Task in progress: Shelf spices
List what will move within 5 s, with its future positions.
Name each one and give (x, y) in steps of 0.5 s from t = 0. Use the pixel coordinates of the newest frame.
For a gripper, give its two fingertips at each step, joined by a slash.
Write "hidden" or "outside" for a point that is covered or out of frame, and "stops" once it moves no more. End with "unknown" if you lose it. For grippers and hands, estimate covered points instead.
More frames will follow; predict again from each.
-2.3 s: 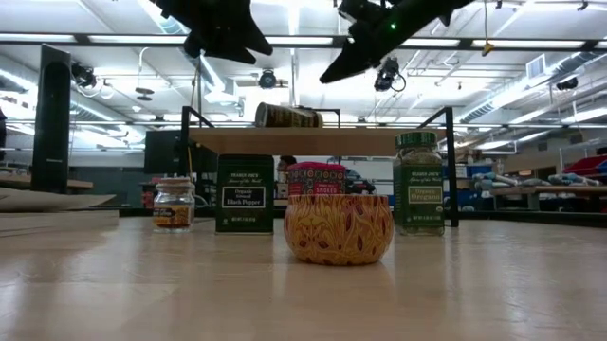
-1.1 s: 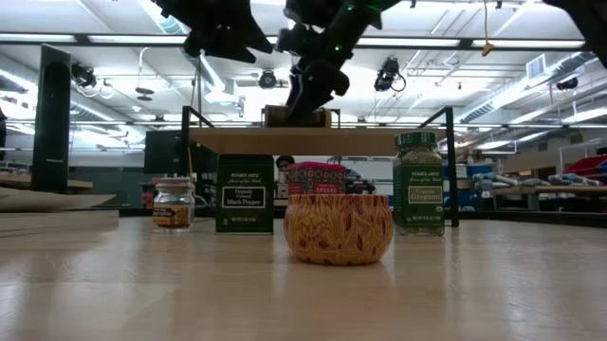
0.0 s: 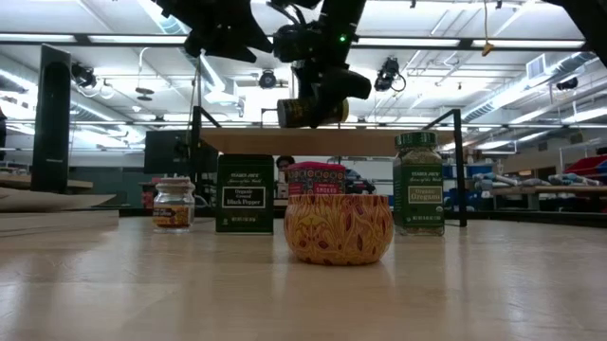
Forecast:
black seasoning can with yellow lid: (313, 111) (352, 88) (408, 57) (504, 19) hidden hidden hidden hidden hidden hidden hidden
oregano jar with green lid: (418, 184) (418, 184) (418, 184) (418, 184) (418, 184) (415, 184) (410, 185) (408, 185) (404, 184) (398, 184) (397, 185)
robot's right gripper: (312, 124)/(301, 114) (358, 103)/(338, 91) (416, 74)/(391, 67) (547, 2)/(501, 35) outside outside outside outside outside outside outside

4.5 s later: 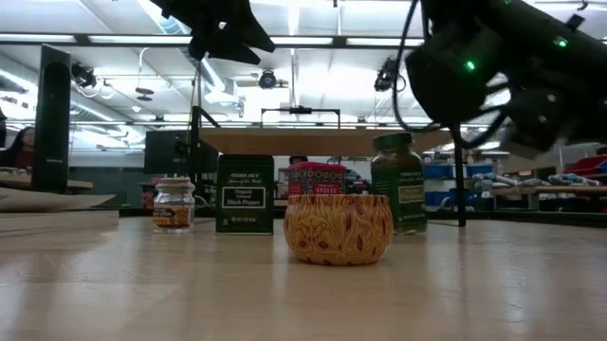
black seasoning can with yellow lid: hidden hidden hidden hidden (592, 140) (559, 134) (555, 156) (542, 177) (536, 178) stops
robot's right gripper: outside outside outside outside outside/(586, 149) (583, 135)/(544, 152) (604, 133)/(562, 147) (575, 148)/(525, 156) (602, 139)/(544, 152) (578, 121)/(526, 139) (403, 18)/(390, 34)

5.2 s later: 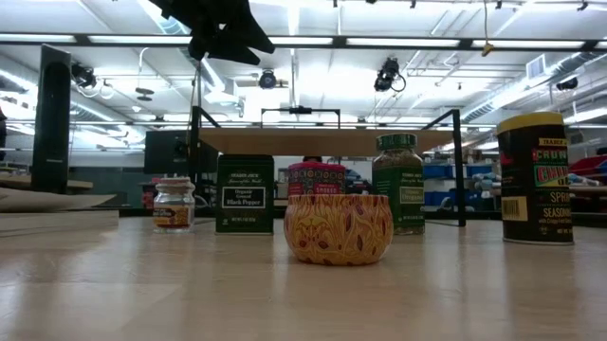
robot's left gripper: (259, 62)/(273, 51) (257, 64)/(271, 54) (255, 68)/(270, 59) (266, 76)/(282, 64) (304, 89)/(321, 74) (300, 36)/(315, 19) (252, 65)/(263, 51) (204, 114)/(194, 99) (175, 145)/(162, 140) (177, 187)/(165, 192) (180, 200)/(174, 201)
robot's right gripper: outside/(373, 1) outside outside (465, 5)/(465, 5) (403, 39)/(403, 39) outside outside outside stops

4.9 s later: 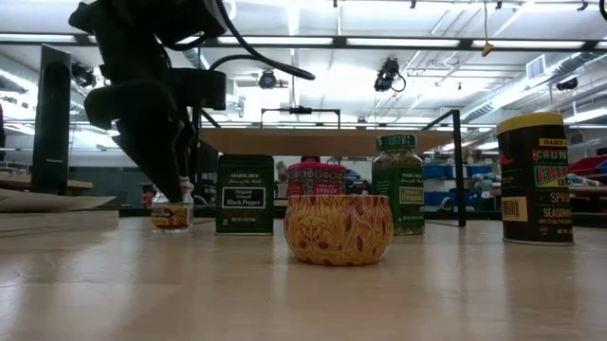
small glass jar with orange label: (172, 205) (187, 164) (213, 77) (227, 98) (241, 119) (245, 129) stops
robot's left gripper: (183, 199)/(175, 201) (181, 186)/(176, 184) (217, 74)/(219, 71) (237, 84)/(243, 81) (242, 128)/(246, 127) (243, 131)/(248, 130) (244, 131)/(249, 129) (242, 132)/(250, 129) (245, 118)/(253, 114) (271, 57)/(275, 44) (266, 63)/(268, 45)

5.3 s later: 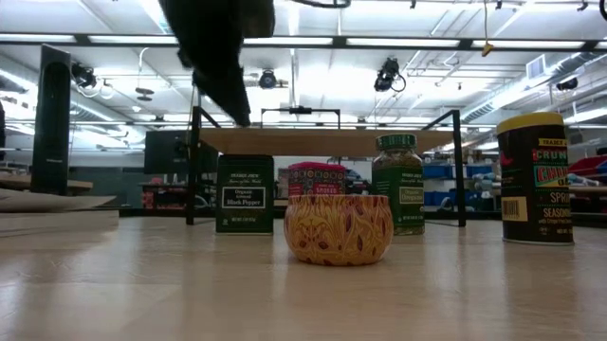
dark green black pepper tin: (245, 194) (245, 194) (246, 190) (260, 149) (292, 23) (284, 88) (279, 104) (280, 116) (280, 123) stops
robot's left gripper: (247, 126)/(247, 115) (238, 154)/(237, 145) (238, 186)/(237, 181) (247, 142)/(245, 137) (282, 19)/(282, 12) (276, 83)/(277, 80) (272, 100)/(273, 98) (273, 113)/(273, 111) (273, 120)/(273, 117) stops

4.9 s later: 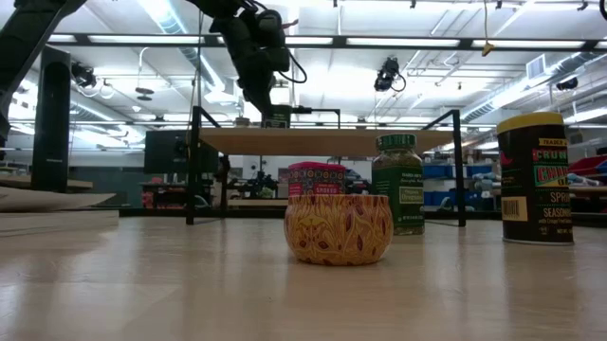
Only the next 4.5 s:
robot's left gripper: (270, 120)/(271, 117) (271, 120)/(271, 117) (275, 117)/(275, 114) (281, 105)/(281, 101) (302, 55)/(302, 48) (310, 71)/(314, 56) (305, 144)/(323, 139) (304, 167)/(326, 163) (307, 183)/(330, 183) (311, 183)/(325, 183)

